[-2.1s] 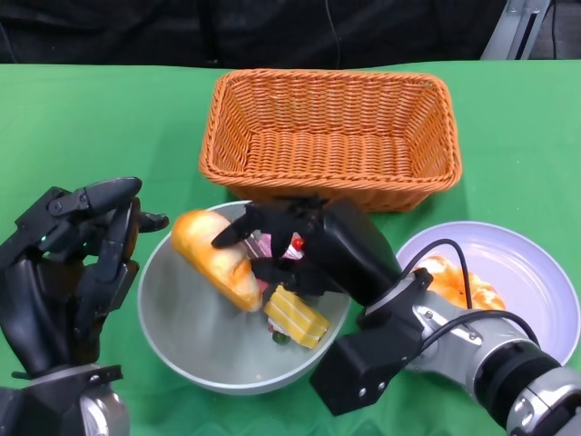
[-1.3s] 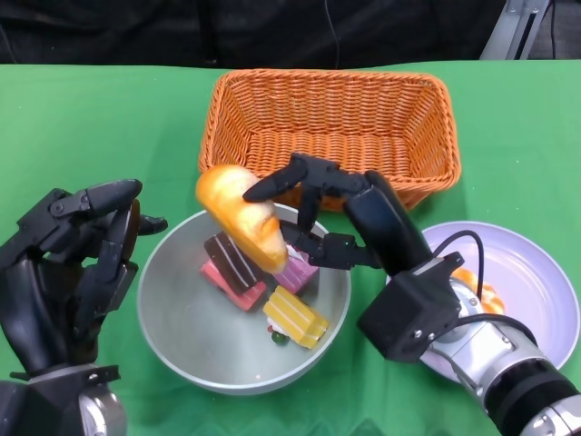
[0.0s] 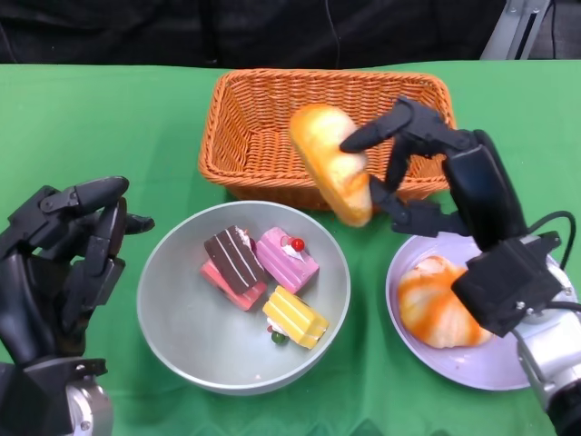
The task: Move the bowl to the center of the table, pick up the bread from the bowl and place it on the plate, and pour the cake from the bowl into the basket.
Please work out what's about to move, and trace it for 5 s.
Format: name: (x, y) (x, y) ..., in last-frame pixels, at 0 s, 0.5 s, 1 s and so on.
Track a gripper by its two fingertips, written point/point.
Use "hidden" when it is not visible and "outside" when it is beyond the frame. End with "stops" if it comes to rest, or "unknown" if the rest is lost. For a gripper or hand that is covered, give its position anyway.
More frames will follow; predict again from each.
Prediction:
golden croissant bread: (331, 163) (374, 166) (443, 186) (485, 212) (487, 248) (489, 277) stops
left gripper: (120, 199)/(127, 183) (124, 194)/(132, 178) (121, 194)/(128, 177) (119, 194)/(126, 176) (118, 194)/(125, 177) (117, 195)/(125, 178) (118, 198)/(125, 181) (119, 202)/(126, 184) (121, 205)/(128, 188) (126, 208)/(133, 191) (131, 212)/(139, 195)
right gripper: (369, 180)/(341, 147) (411, 183)/(382, 153) (479, 203)/(449, 178) (520, 230)/(489, 207) (520, 266)/(490, 241) (519, 296)/(490, 267) (513, 299)/(488, 264) (507, 302)/(486, 260) (498, 294)/(482, 248) (487, 270)/(476, 223) (476, 246)/(470, 198)

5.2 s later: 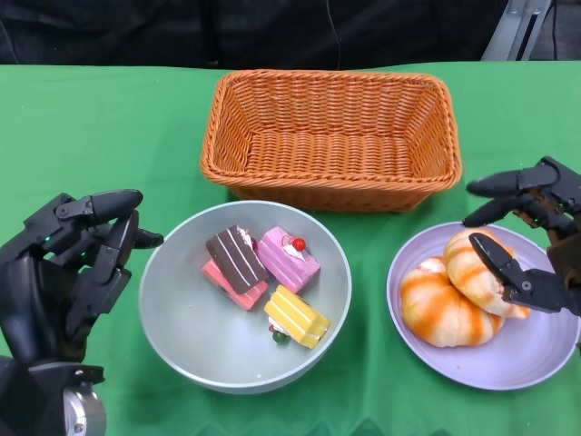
left gripper: (133, 213)/(141, 196) (149, 226)/(157, 210) (157, 250)/(165, 234) (151, 265)/(161, 250) (146, 317)/(166, 268) (159, 360)/(197, 305) (173, 403)/(227, 343) (182, 417)/(242, 357) (188, 412)/(247, 355) (194, 406)/(250, 352) (198, 398)/(250, 346)
right gripper: (471, 236)/(468, 188) (452, 243)/(447, 226) (450, 247)/(445, 233) (446, 245)/(440, 233) (447, 241)/(440, 227) (446, 237)/(440, 223) (445, 234)/(439, 218) (441, 235)/(434, 219) (434, 240)/(427, 223) (428, 243)/(422, 227) (426, 244)/(420, 228)

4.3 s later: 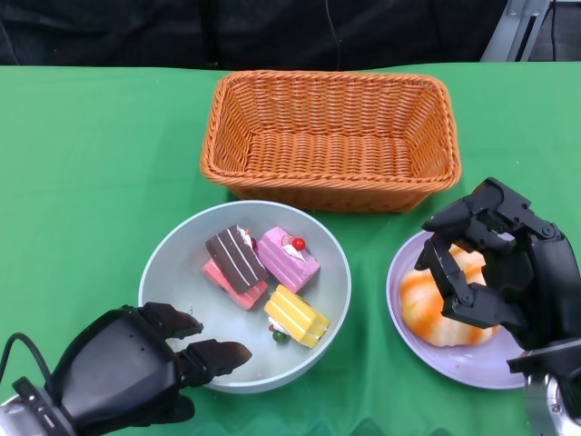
pale gray-green bowl: (244, 297) (245, 296) (246, 296) (243, 294) (234, 290) (231, 287) (233, 285) (235, 282) (234, 279) (232, 276) (236, 268)
yellow cake slice: (296, 318) (296, 319) (297, 319) (295, 315) (290, 305) (289, 300) (290, 299) (290, 297) (289, 295) (287, 292) (292, 287)
purple cake slice: (287, 259) (289, 260) (292, 260) (288, 256) (275, 246) (270, 241) (271, 240) (271, 239) (269, 238) (267, 237) (274, 232)
chocolate cake slice: (236, 259) (238, 258) (241, 257) (231, 264) (204, 280) (193, 285) (194, 284) (196, 281) (196, 282) (195, 284) (202, 279)
salmon pink cake slice: (235, 281) (238, 280) (240, 279) (238, 275) (229, 267) (227, 263) (228, 262) (228, 262) (226, 261) (224, 261) (230, 254)
left gripper: (192, 409)/(250, 354) (196, 401)/(250, 348) (200, 394)/(250, 342) (203, 391)/(249, 342) (204, 395)/(248, 350) (206, 395)/(247, 354) (209, 392)/(247, 356) (214, 389)/(248, 361) (215, 384)/(242, 361) (214, 379)/(234, 359) (214, 370)/(229, 353)
right gripper: (429, 243)/(423, 226) (427, 244)/(421, 227) (425, 245)/(419, 228) (423, 245)/(417, 229) (422, 246)/(417, 230) (422, 247)/(416, 230) (421, 247)/(416, 231) (420, 249)/(414, 232) stops

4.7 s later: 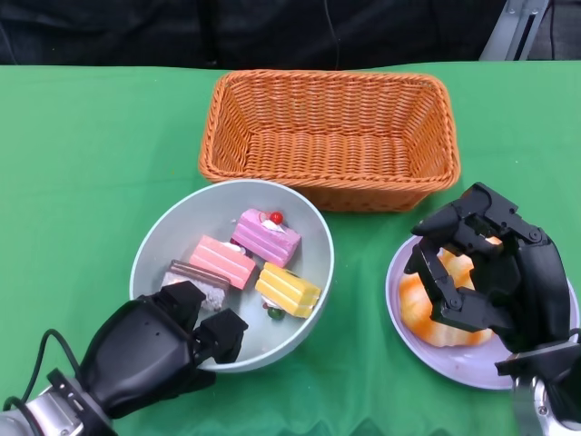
pale gray-green bowl: (231, 275) (239, 264) (247, 253) (254, 242) (266, 174) (291, 133) (310, 106) (323, 99) (356, 82) (389, 65) (389, 61)
yellow cake slice: (287, 291) (295, 284) (303, 277) (310, 271) (329, 207) (351, 171) (364, 139) (374, 127) hidden hidden hidden
purple cake slice: (266, 237) (280, 228) (293, 219) (307, 210) (324, 140) (349, 102) (360, 78) (369, 74) (398, 57) (428, 40) hidden
chocolate cake slice: (195, 285) (207, 275) (219, 265) (231, 255) (245, 192) (265, 154) (284, 134) (300, 134) hidden hidden hidden
salmon pink cake slice: (223, 261) (235, 249) (246, 238) (257, 227) (269, 161) (291, 122) (307, 104) (319, 105) (348, 92) (378, 78) hidden
left gripper: (214, 377)/(231, 359) (214, 366)/(228, 349) (214, 355)/(225, 339) (213, 344)/(221, 330) (228, 289)/(234, 279) (247, 249)/(254, 236) (274, 219)/(279, 193) (293, 208)/(299, 173) (325, 189)/(324, 140) (357, 171)/(349, 108) (362, 157)/(346, 93)
right gripper: (417, 247)/(412, 231) (415, 246)/(411, 231) (414, 245)/(409, 232) (413, 244)/(408, 233) (402, 262)/(397, 250) (390, 294)/(383, 281) (377, 311)/(369, 300) (373, 317)/(365, 308) (367, 324)/(360, 315) (361, 332)/(354, 321) (359, 335)/(353, 325)

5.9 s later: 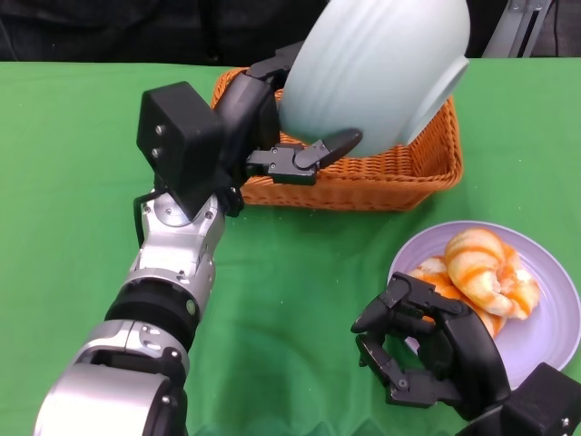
pale gray-green bowl: (375, 59) (368, 64) (368, 59) (370, 52) (372, 46) (373, 40) (372, 32) (371, 24) (370, 18) (366, 14) (361, 7)
left gripper: (360, 134)/(327, 73) (352, 123)/(310, 70) (344, 100)/(299, 63) (340, 82)/(294, 56) (338, 72)/(293, 50) (337, 62)/(291, 44) (337, 48)/(290, 35) (337, 34)/(289, 25) (336, 21)/(288, 17) (332, 14)/(284, 13) (327, 15)/(278, 5)

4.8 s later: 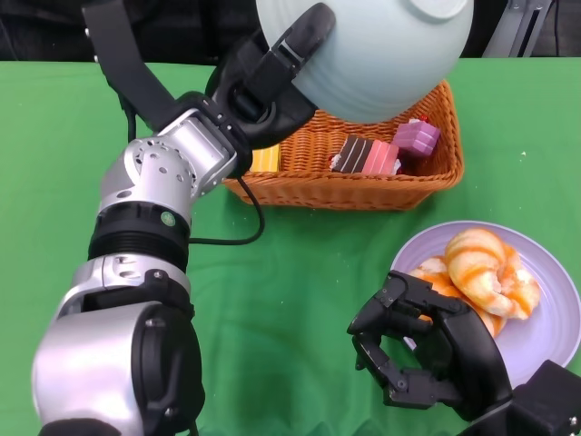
pale gray-green bowl: (364, 11) (358, 0) (318, 0) (274, 18) (197, 82) (168, 133) (172, 193) (189, 266) (218, 324) (245, 326) (257, 317)
left gripper: (329, 9)/(281, 9) (324, 23)/(272, 0) (286, 64)/(236, 8) (245, 135)/(222, 53) (183, 200)/(143, 141) (163, 258)/(153, 229) (150, 314)/(154, 302) (139, 370)/(150, 366) (140, 401)/(152, 401) (168, 395)/(181, 394) (189, 393)/(202, 391)
right gripper: (354, 338)/(348, 331) (353, 340)/(347, 332) (354, 338)/(348, 330) (357, 337)/(351, 328) (362, 320)/(356, 312) (362, 306)/(356, 298) (363, 299)/(357, 290) (366, 293)/(360, 285) (368, 292)/(362, 284) (371, 302)/(365, 293) (374, 309)/(367, 299)

